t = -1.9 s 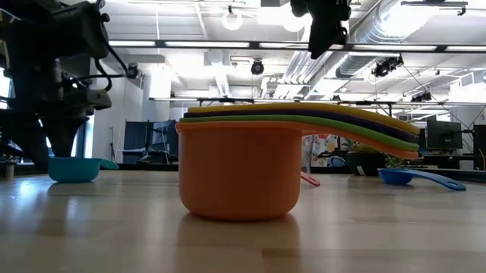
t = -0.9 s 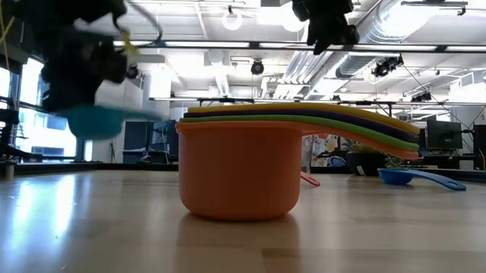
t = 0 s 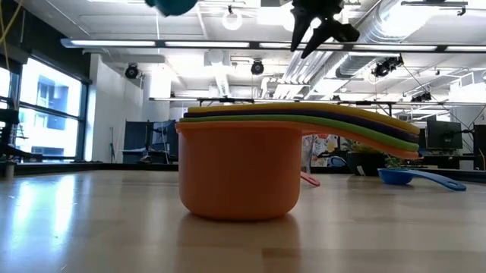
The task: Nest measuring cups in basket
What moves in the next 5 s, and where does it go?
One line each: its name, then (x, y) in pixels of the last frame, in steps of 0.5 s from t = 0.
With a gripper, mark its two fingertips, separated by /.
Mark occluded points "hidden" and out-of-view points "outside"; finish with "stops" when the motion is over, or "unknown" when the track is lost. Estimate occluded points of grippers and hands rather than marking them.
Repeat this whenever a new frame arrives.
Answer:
yellow measuring cup: (264, 133) (264, 133) (264, 133) (263, 133) (258, 133) (255, 133) stops
teal measuring cup: (175, 0) (207, 1) (235, 12) (242, 44) (250, 65) (257, 81) (257, 124) stops
robot's left gripper: outside outside (268, 11)/(267, 11) (264, 63)/(264, 63) (263, 98)/(263, 98) (259, 108)/(259, 108) (263, 110)/(253, 109) (241, 96)/(233, 92) (210, 62)/(203, 57) (187, 8)/(181, 1) (126, 18)/(122, 12)
robot's right gripper: (292, 52)/(301, 58) (292, 53)/(301, 58) (292, 53)/(301, 59) (293, 54)/(302, 59) (294, 54)/(303, 60) (294, 54)/(303, 60) (294, 55)/(303, 60) (294, 54)/(303, 59) (293, 51)/(303, 59) (298, 52)/(309, 61) (285, 72)/(298, 80)

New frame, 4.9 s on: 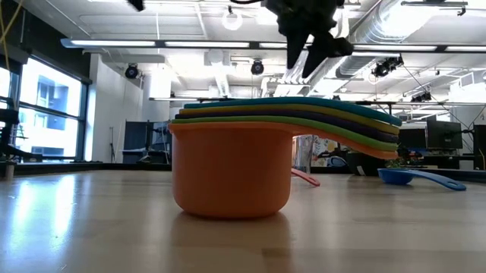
red measuring cup: (278, 176) (278, 176) (278, 176) (278, 176) (278, 176) (277, 175) (279, 151) (276, 74) (262, 11) hidden hidden
robot's left gripper: (139, 10)/(134, 3) (86, 36)/(81, 30) (76, 37)/(70, 31) (77, 38)/(71, 32) (85, 41)/(80, 35) stops
robot's right gripper: (290, 69)/(303, 77) (276, 92)/(292, 98) (270, 131)/(285, 133) (268, 158)/(282, 157) (267, 170)/(279, 169) (272, 173)/(275, 173) (279, 157)/(280, 157) (278, 95)/(278, 95) (274, 26)/(274, 26) outside outside

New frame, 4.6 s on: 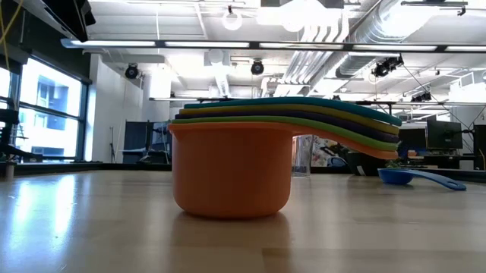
red measuring cup: hidden hidden hidden (267, 66) (266, 82) (264, 98) (263, 114) (263, 114) (263, 114) (257, 111) (257, 111)
robot's right gripper: outside outside (244, 53)/(244, 53) (263, 96)/(263, 96) (261, 109)/(261, 109) (256, 108)/(264, 111) (252, 106)/(272, 113) (305, 98)/(322, 102) (327, 111)/(345, 115) (324, 124)/(345, 129) (372, 100)/(384, 99)

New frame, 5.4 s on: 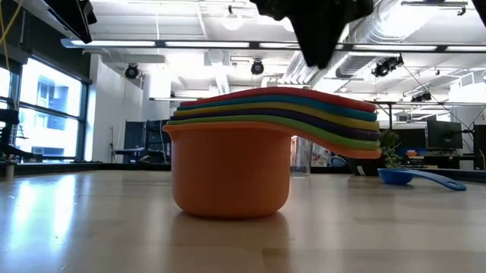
blue measuring cup: (412, 177) (412, 177) (412, 177) (412, 177) (412, 177) (412, 177) (409, 175) (398, 164) (349, 104) (314, 46) (297, 26)
robot's left gripper: (88, 42)/(85, 37) (90, 43)/(86, 38) (96, 48)/(94, 43) (101, 52)/(100, 48) (105, 55)/(104, 52) (107, 57)/(107, 54) (108, 60)/(108, 56) stops
robot's right gripper: (315, 68)/(323, 69) (292, 54)/(298, 56) (341, 67)/(346, 68) (380, 91)/(387, 92) (401, 142)/(413, 143) (404, 163)/(416, 165) (406, 180)/(415, 181) (393, 171)/(394, 171) (342, 116)/(342, 116) (307, 56)/(307, 56) (280, 37)/(280, 37)

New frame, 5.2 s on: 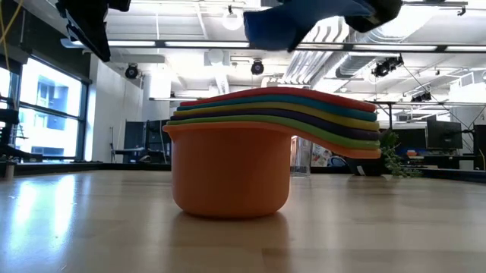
blue measuring cup: (291, 20) (260, 9) (242, 12) (252, 32) (258, 55) (260, 77) (261, 85) (262, 93) (262, 98) stops
robot's right gripper: (285, 49)/(285, 49) (246, 32)/(246, 32) (222, 17)/(222, 17) (249, 74)/(249, 74) (255, 106)/(255, 106) (254, 113)/(254, 113) (252, 112)/(256, 114) (244, 111)/(259, 117) (250, 97)/(265, 104) (253, 53)/(267, 61) outside/(247, 15)

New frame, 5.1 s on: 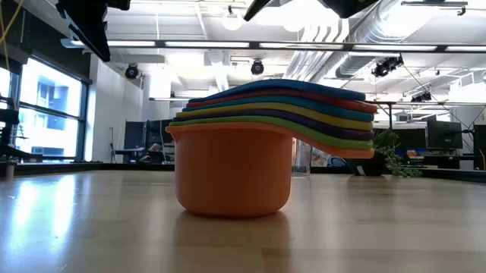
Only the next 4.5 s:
orange measuring cup: (241, 165) (241, 165) (241, 165) (241, 165) (241, 165) (244, 165) (256, 165) (256, 135) (243, 100) (231, 86)
green measuring cup: (245, 152) (245, 152) (245, 152) (245, 152) (245, 152) (248, 152) (260, 153) (258, 124) (245, 91) (232, 79)
purple measuring cup: (248, 143) (248, 143) (248, 143) (248, 143) (248, 143) (252, 143) (263, 143) (261, 115) (247, 83) (234, 74)
yellow measuring cup: (251, 133) (251, 133) (251, 133) (251, 133) (251, 133) (255, 133) (267, 135) (264, 107) (249, 76) (235, 68)
teal measuring cup: (255, 123) (255, 123) (255, 123) (255, 123) (255, 123) (259, 123) (271, 125) (267, 98) (251, 69) (237, 63)
red measuring cup: (260, 113) (260, 113) (260, 113) (260, 113) (260, 113) (264, 113) (276, 116) (271, 89) (254, 62) (239, 58)
blue measuring cup: (262, 100) (262, 100) (262, 100) (262, 100) (262, 100) (268, 102) (282, 106) (276, 80) (258, 54) (242, 52)
robot's right gripper: outside/(247, 14) outside/(285, 24) outside/(317, 34) (249, 52)/(323, 94) (228, 80)/(328, 131) (236, 150)/(323, 177) (278, 175)/(319, 185) (268, 150)/(309, 162) (270, 79)/(295, 89) (267, 82)/(277, 86)

